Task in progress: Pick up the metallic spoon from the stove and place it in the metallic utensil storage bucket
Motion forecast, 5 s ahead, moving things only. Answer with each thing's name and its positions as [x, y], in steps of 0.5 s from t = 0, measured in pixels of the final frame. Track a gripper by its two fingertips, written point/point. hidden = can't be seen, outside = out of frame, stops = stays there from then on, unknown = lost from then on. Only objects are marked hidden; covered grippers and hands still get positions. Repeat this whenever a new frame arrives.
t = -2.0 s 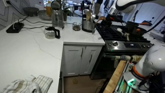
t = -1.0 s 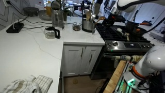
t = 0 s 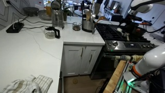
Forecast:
large metallic spoon: [122, 33] [122, 33] [122, 33] [122, 33] [122, 33] [122, 33] [122, 33] [122, 33] [121, 32] [119, 28] [117, 24]
gripper: [124, 27]/[119, 27] [127, 27]/[121, 27] [126, 28]/[121, 27] [127, 30]/[122, 30] [127, 32]/[122, 32] [126, 33]/[122, 33] [124, 34]/[121, 33] [123, 34]/[121, 34] [122, 32]/[122, 32] [121, 28]/[120, 28] [116, 20]/[115, 19]

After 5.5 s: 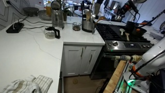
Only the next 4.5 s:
large metallic spoon: [114, 19] [111, 17] [105, 14] [103, 14] [100, 14] [98, 14] [97, 14] [95, 14] stops
gripper: [115, 20]/[115, 19] [112, 18]/[111, 17] [105, 14]/[105, 13] [101, 13]/[100, 12] [100, 14]/[99, 13] [99, 15]/[99, 15] [99, 17]/[98, 16] [98, 18]/[97, 17] [102, 17]/[98, 14] [107, 18]/[102, 15]

